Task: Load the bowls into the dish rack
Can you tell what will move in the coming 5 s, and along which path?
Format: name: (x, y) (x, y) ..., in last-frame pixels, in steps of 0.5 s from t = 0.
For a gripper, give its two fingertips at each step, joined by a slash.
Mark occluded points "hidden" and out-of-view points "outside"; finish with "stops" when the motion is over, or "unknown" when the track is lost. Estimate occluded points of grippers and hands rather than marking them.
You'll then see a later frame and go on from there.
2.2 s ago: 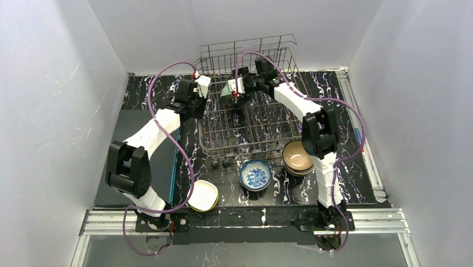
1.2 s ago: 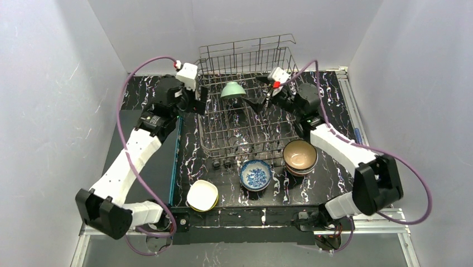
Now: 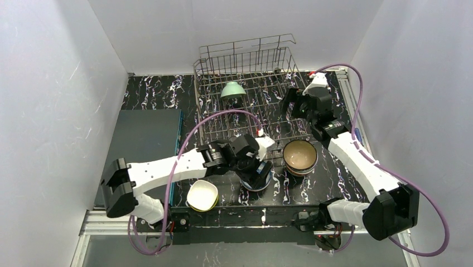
blue and white patterned bowl: (256, 176) (256, 176) (257, 170) (260, 160) (263, 150) (252, 132) (231, 109) (220, 104) stops
robot's left gripper: (253, 173)/(265, 183) (262, 182)/(270, 190) (266, 186)/(267, 187) (268, 183)/(268, 183) (270, 163)/(270, 163) (257, 127)/(257, 127) (227, 97)/(227, 97) (224, 113)/(224, 113) (224, 113)/(224, 113) (224, 115)/(224, 115) (227, 120)/(227, 120)
robot's right gripper: (281, 102)/(302, 104) (280, 102)/(298, 107) (279, 103)/(296, 108) (278, 104)/(295, 108) (277, 100)/(294, 104) (277, 92)/(295, 96) (265, 96)/(280, 101) (241, 99)/(254, 101) (226, 102)/(236, 104) (221, 102)/(230, 104) (218, 104)/(228, 108)

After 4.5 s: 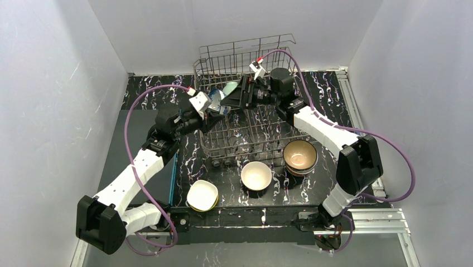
blue and white patterned bowl: (219, 103) (220, 105) (221, 107) (221, 105) (220, 105) (227, 107) (235, 108) (237, 95) (237, 93) (237, 98) (238, 102)
robot's left gripper: (224, 115)/(224, 115) (228, 120)/(228, 120) (227, 123)/(227, 123) (226, 121)/(226, 121) (225, 120)/(226, 120) (224, 119)/(230, 127) (221, 113)/(234, 130) (207, 104)/(224, 113) (196, 103)/(215, 108) stops
robot's right gripper: (221, 102)/(230, 104) (218, 104)/(228, 109) (219, 108)/(228, 112) (218, 104)/(225, 109) (219, 105)/(226, 109) (220, 109)/(229, 111) (234, 108)/(247, 106) (239, 98)/(251, 88) (242, 103)/(247, 87) (246, 106)/(244, 88) (247, 112)/(242, 95)

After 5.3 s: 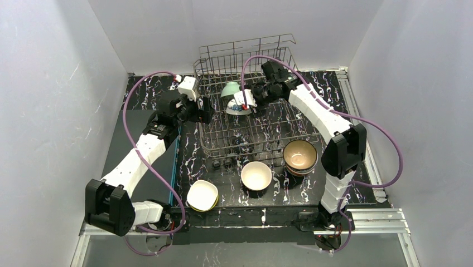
robot's left gripper: (195, 106)/(214, 109) (196, 105)/(214, 108) (196, 105)/(215, 109) (197, 106)/(215, 109) (196, 106)/(215, 109) (196, 106)/(214, 109) (196, 106)/(215, 109) (196, 106)/(214, 109) (197, 105)/(215, 109) (219, 108)/(231, 121) (250, 150)/(248, 174)
robot's right gripper: (248, 115)/(242, 98) (247, 121)/(240, 105) (245, 120)/(238, 104) (245, 113)/(239, 96) (243, 114)/(237, 98) (243, 116)/(237, 101) (242, 116)/(237, 101) (242, 115)/(236, 95) (239, 112)/(236, 91) (244, 99)/(252, 80) (260, 76)/(277, 66)

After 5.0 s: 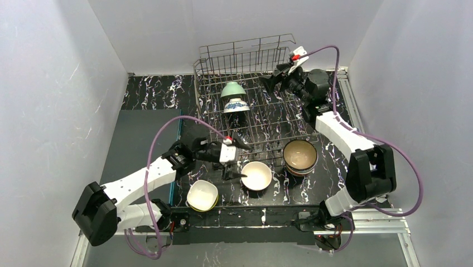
tan bowl with cream interior: (256, 176) (256, 176) (256, 176) (257, 177) (259, 178) (261, 178) (260, 169) (256, 157) (237, 127) (221, 114) (217, 112)
robot's left gripper: (250, 151)/(248, 175) (257, 182)/(248, 202) (253, 183)/(248, 197) (252, 189)/(250, 192) (254, 192)/(251, 197) (254, 194)/(254, 195) (254, 196)/(254, 196) (254, 172)/(254, 173) (240, 139)/(240, 139) (228, 126)/(229, 126) (225, 123)/(225, 124)
robot's right gripper: (260, 76)/(277, 65) (263, 84)/(280, 78) (262, 85)/(279, 78) (262, 85)/(279, 77) (262, 84)/(279, 77) (263, 83)/(280, 76) (263, 80)/(280, 73) (264, 78)/(282, 70) (262, 76)/(278, 72) (250, 84)/(262, 84) (230, 103)/(241, 103)

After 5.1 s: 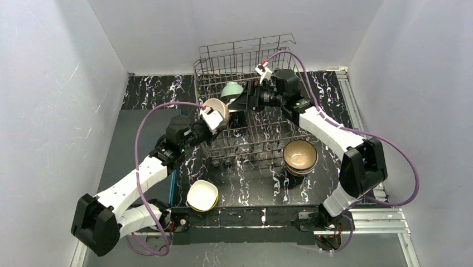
tan bowl with cream interior: (217, 112) (218, 113) (220, 114) (220, 114) (219, 115) (222, 115) (234, 114) (250, 121) (262, 126) stops
robot's left gripper: (226, 125)/(226, 125) (230, 128)/(230, 129) (229, 128)/(230, 129) (229, 129)/(229, 130) (228, 130)/(229, 130) (227, 125)/(232, 134) (224, 120)/(231, 132) (212, 112)/(224, 124) (204, 109)/(220, 120) stops
robot's right gripper: (229, 106)/(239, 107) (224, 116)/(233, 117) (221, 118)/(231, 121) (219, 121)/(226, 124) (218, 122)/(226, 124) (222, 120)/(231, 122) (233, 117)/(244, 117) (245, 110)/(257, 103) (252, 101)/(252, 101) (254, 101)/(266, 94) (254, 113)/(270, 107)

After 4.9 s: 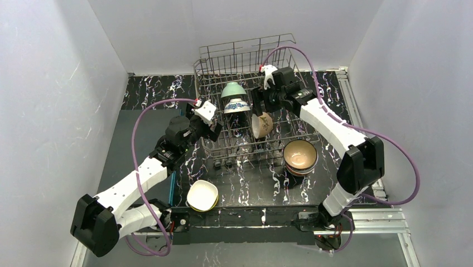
tan bowl with cream interior: (262, 125) (262, 125) (262, 125) (262, 125) (261, 125) (250, 113) (231, 92) (214, 97) (216, 91) stops
robot's left gripper: (205, 110)/(222, 121) (216, 107)/(233, 120) (243, 114)/(256, 115) (260, 126)/(269, 124) (267, 126)/(267, 126) (263, 114)/(263, 114) (233, 88)/(233, 88) (218, 93)/(218, 92) (220, 89)/(220, 89) stops
robot's right gripper: (253, 110)/(269, 104) (255, 118)/(272, 112) (275, 101)/(292, 101) (277, 100)/(294, 100) (276, 100)/(294, 100) (274, 99)/(292, 97) (269, 98)/(286, 94) (236, 113)/(252, 102) (217, 111)/(231, 97) (215, 105)/(229, 90) (218, 104)/(230, 89)

